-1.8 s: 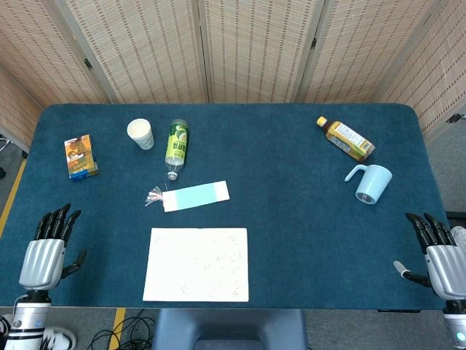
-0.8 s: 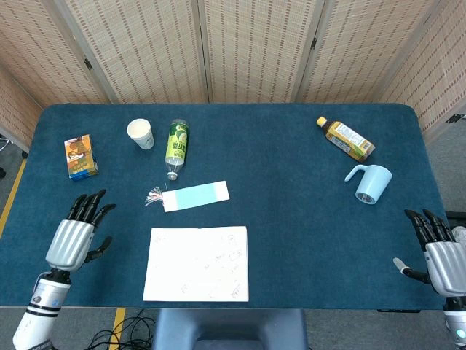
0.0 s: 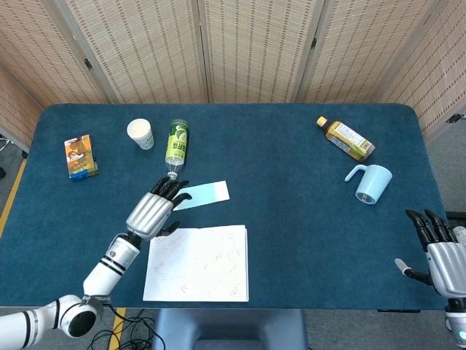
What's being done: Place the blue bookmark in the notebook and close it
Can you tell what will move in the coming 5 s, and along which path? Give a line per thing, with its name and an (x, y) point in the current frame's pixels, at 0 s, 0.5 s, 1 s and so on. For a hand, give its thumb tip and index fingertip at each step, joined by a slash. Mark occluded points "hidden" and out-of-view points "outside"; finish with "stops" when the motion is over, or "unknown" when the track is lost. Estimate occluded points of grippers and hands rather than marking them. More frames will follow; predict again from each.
light blue bookmark with tassel: (195, 196) (195, 196) (195, 196) (195, 196) (195, 196) (201, 202) (205, 206) (205, 205) (205, 205) (205, 205) (210, 206)
left robot hand: (178, 222)/(191, 198) (192, 217)/(203, 194) (191, 209)/(202, 182) (190, 207)/(199, 181) (191, 206)/(199, 182) (197, 213)/(206, 187) (200, 220)/(213, 190) (199, 218)/(210, 190) (199, 216)/(209, 190) (201, 211)/(211, 190) (207, 209)/(218, 192)
right robot hand: (396, 260)/(406, 211) (400, 261)/(411, 211) (403, 260)/(415, 211) (405, 260)/(418, 211) (407, 261)/(420, 212) stops

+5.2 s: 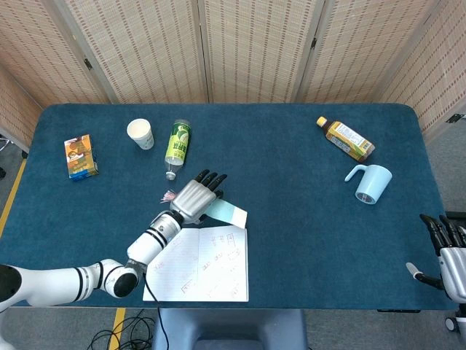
light blue bookmark with tassel: (213, 207) (213, 248) (218, 268) (225, 268) (221, 266) (219, 266) (219, 266) (219, 266) (219, 266) (219, 266) (212, 267)
left robot hand: (210, 210)/(222, 194) (215, 246)/(226, 238) (222, 269)/(236, 265) (227, 270)/(242, 265) (220, 269)/(232, 263) (211, 267)/(223, 260) (205, 268)/(218, 261) (220, 276)/(235, 269) (234, 278)/(246, 270) (233, 279)/(244, 270) (225, 282)/(237, 274)

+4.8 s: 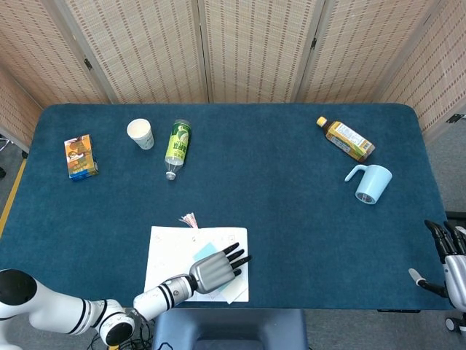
light blue bookmark with tassel: (216, 266) (206, 268) stops
left robot hand: (229, 280)/(241, 271) (218, 285)/(230, 278) (210, 281)/(222, 272) (195, 272)/(205, 263) (182, 264)/(190, 255) (177, 261)/(185, 250) (177, 261)/(185, 250) (187, 260)/(195, 250) (194, 258)/(209, 244) (195, 258)/(213, 241) (198, 256)/(215, 238)

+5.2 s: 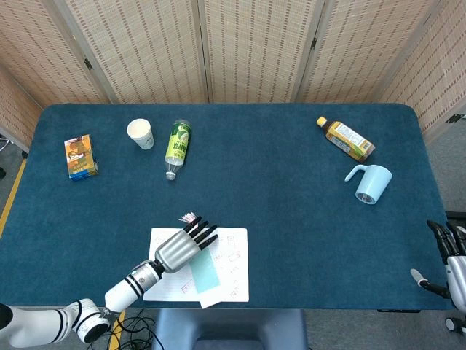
left robot hand: (200, 254)/(218, 236) (210, 249)/(228, 231) (212, 252)/(232, 234) (211, 277)/(233, 262) (202, 284)/(218, 271) (198, 292)/(216, 281) (189, 292)/(215, 272) (185, 285)/(211, 262) (185, 281)/(210, 257) (191, 290)/(218, 265) (216, 303)/(245, 284)

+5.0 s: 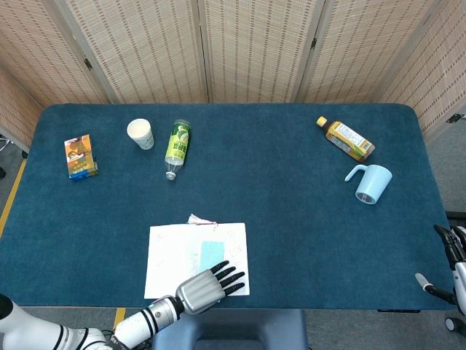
left robot hand: (216, 303)/(245, 284) (219, 300)/(246, 283) (222, 300)/(248, 284) (224, 297)/(250, 280) (222, 296)/(249, 278) (222, 293)/(244, 268) (237, 255)/(248, 239) (210, 256)/(231, 237) (170, 273)/(197, 246) (139, 284)/(169, 252) (135, 292)/(161, 261)
right robot hand: (417, 274)/(435, 225) (417, 275)/(435, 226) (418, 276)/(437, 227) (419, 276)/(437, 227) (419, 275)/(437, 227) (420, 276)/(439, 228) (420, 276)/(439, 228) (417, 275)/(435, 226) (412, 273)/(428, 224) (408, 273)/(423, 225) (402, 272)/(415, 223)

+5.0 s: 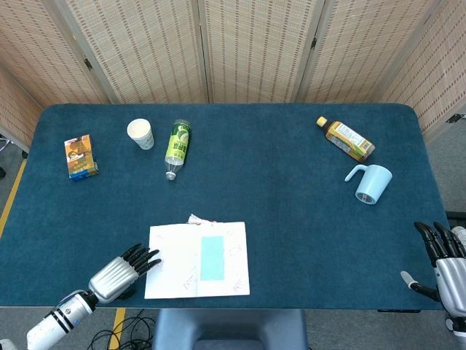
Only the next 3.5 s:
light blue bookmark with tassel: (213, 258) (213, 258) (216, 256) (222, 251) (228, 245) (230, 244) hidden (230, 244)
white and yellow notebook: (197, 261) (197, 261) (201, 260) (208, 255) (218, 247) (233, 243) (239, 242) (239, 242)
left robot hand: (135, 292)/(161, 261) (143, 288)/(167, 262) (154, 291)/(183, 262) (168, 289)/(191, 267) (185, 279)/(199, 267) (215, 263)/(229, 252) (222, 251)/(242, 232) (175, 230)/(186, 200)
right robot hand: (402, 272)/(415, 223) (403, 273)/(416, 224) (407, 275)/(422, 225) (410, 275)/(426, 225) (413, 274)/(430, 225) (416, 275)/(435, 226) (416, 274)/(435, 226) (414, 273)/(431, 223)

